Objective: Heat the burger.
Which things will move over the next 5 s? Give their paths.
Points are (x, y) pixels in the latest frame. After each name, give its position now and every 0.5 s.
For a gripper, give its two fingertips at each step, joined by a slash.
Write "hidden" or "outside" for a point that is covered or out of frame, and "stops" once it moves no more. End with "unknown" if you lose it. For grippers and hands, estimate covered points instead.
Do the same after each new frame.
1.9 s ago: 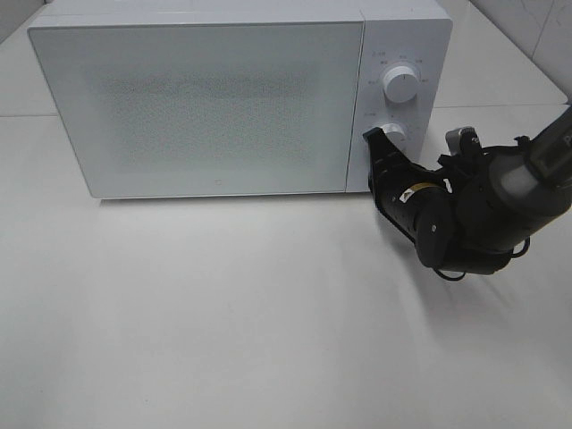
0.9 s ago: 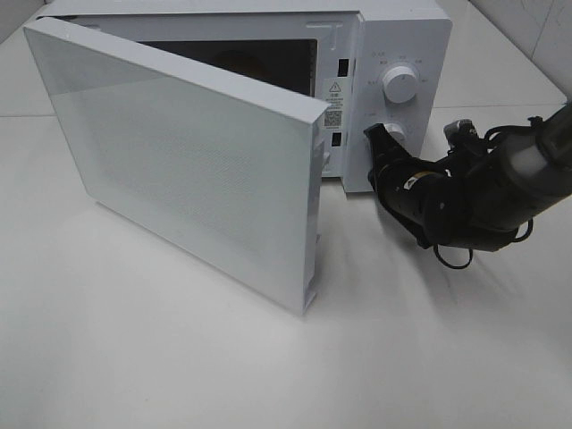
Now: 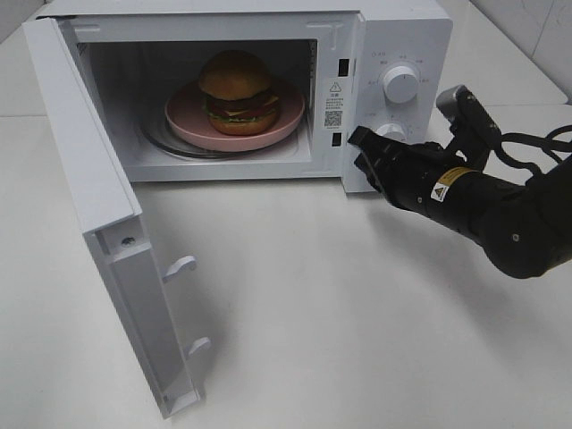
right gripper: (356, 160)/(357, 164) (324, 185)/(324, 192) (358, 199)/(356, 207) (391, 213)/(389, 221) (390, 213)/(387, 220) (366, 203)/(363, 209) (315, 174)/(266, 183) (240, 173)/(222, 200) (214, 153)/(202, 192) (207, 139)/(201, 181) (219, 136)/(215, 179)

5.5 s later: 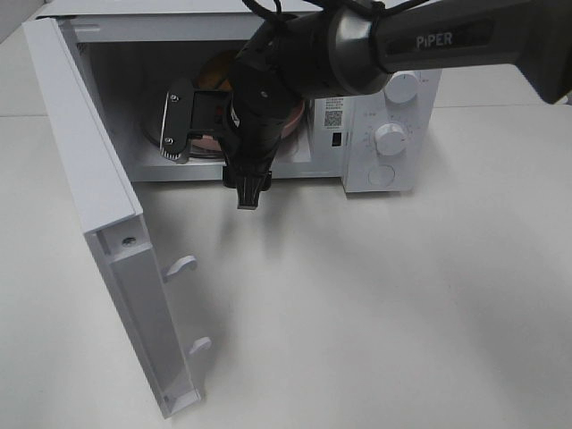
pink plate: (235, 114) (235, 114) (235, 114) (235, 114) (235, 114) (235, 114) (236, 116) (238, 119) (239, 122) (236, 126) (232, 135)
burger: (239, 93) (239, 93) (239, 93) (239, 93) (239, 93) (239, 93) (242, 93) (243, 96) (241, 99) (238, 103) (234, 107)
right gripper: (234, 134)/(232, 179) (231, 131)/(230, 175) (233, 133)/(232, 177) (234, 133)/(233, 174) (234, 133)/(233, 170) (234, 144)/(234, 158) (235, 149)/(235, 156) (239, 152)/(239, 158) (242, 156)/(242, 162) (245, 160)/(245, 166) (252, 167)/(253, 174)

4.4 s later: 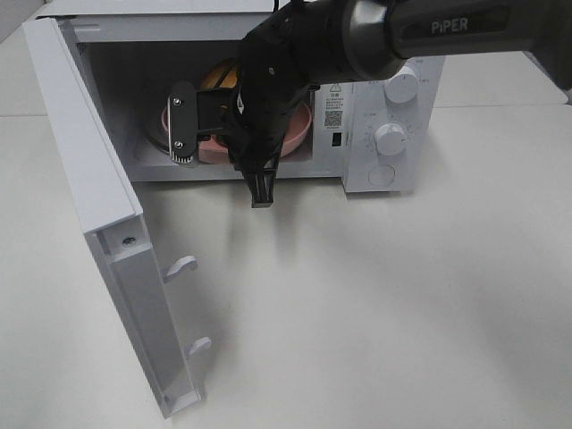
pink plate: (237, 124) (233, 133) (229, 142) (243, 157) (282, 179) (343, 207) (427, 227) (497, 236) (532, 226) (534, 231) (530, 238)
burger: (239, 102) (235, 106) (230, 112) (243, 125) (284, 147) (351, 177) (438, 200) (515, 221) (555, 212) (556, 214) (548, 221)
right gripper: (243, 158)/(243, 164) (251, 165)/(252, 173) (256, 175)/(258, 182) (279, 190)/(281, 197) (335, 213)/(337, 222) (414, 245)/(416, 254) (500, 269)/(500, 279) (538, 286)/(537, 296) (541, 278)/(538, 287) (525, 275)/(522, 284) (507, 274)/(503, 286)

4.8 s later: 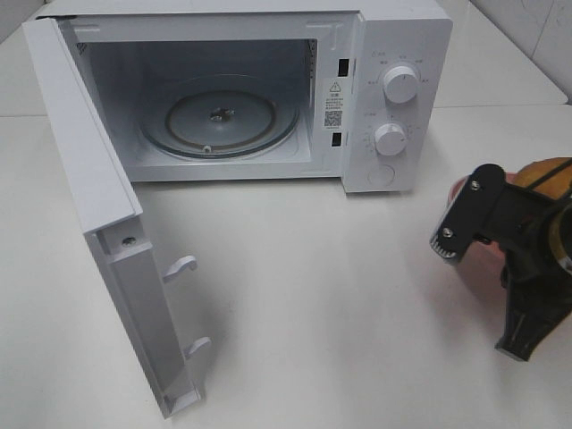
pink plate: (532, 237) (526, 240) (521, 243) stops
burger: (551, 219) (543, 223) (534, 227) (528, 230) stops
right gripper: (514, 275)/(510, 284) (497, 272)/(492, 288) (480, 269)/(474, 291) (463, 255)/(467, 296) (458, 220)/(453, 264) (478, 186)/(447, 219) (531, 174)/(489, 206) outside outside outside outside

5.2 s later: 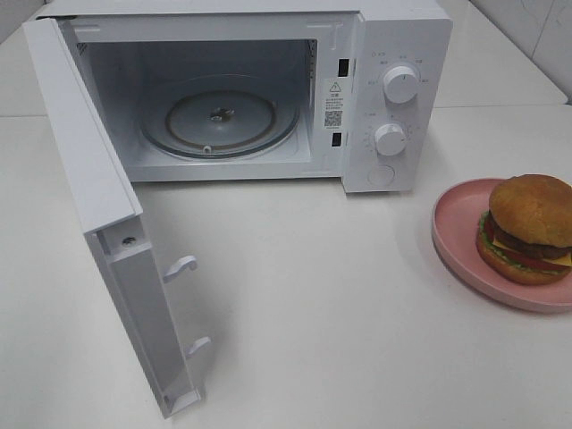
white microwave door: (108, 202) (108, 202) (108, 202) (108, 202) (118, 198) (153, 167) (192, 129) (207, 113) stops
left gripper: outside outside outside outside (65, 158)/(64, 169) (121, 147)/(120, 158) (178, 137)/(177, 147) (240, 136)/(238, 146) (304, 141)/(301, 150) (326, 131)/(324, 139) (263, 104)/(257, 110)

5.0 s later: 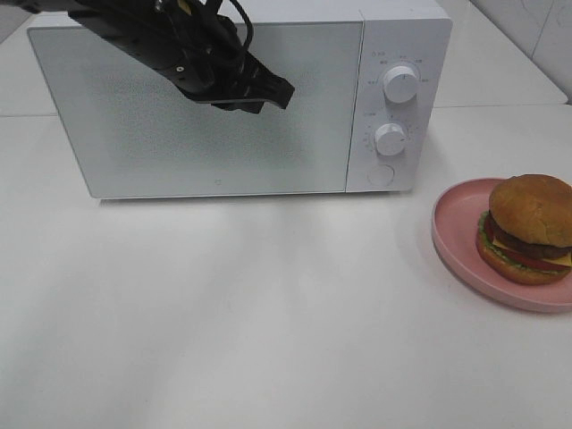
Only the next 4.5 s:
left gripper: (263, 104)/(257, 110) (196, 93)/(190, 102) (57, 124)/(50, 134) outside outside outside outside outside outside outside

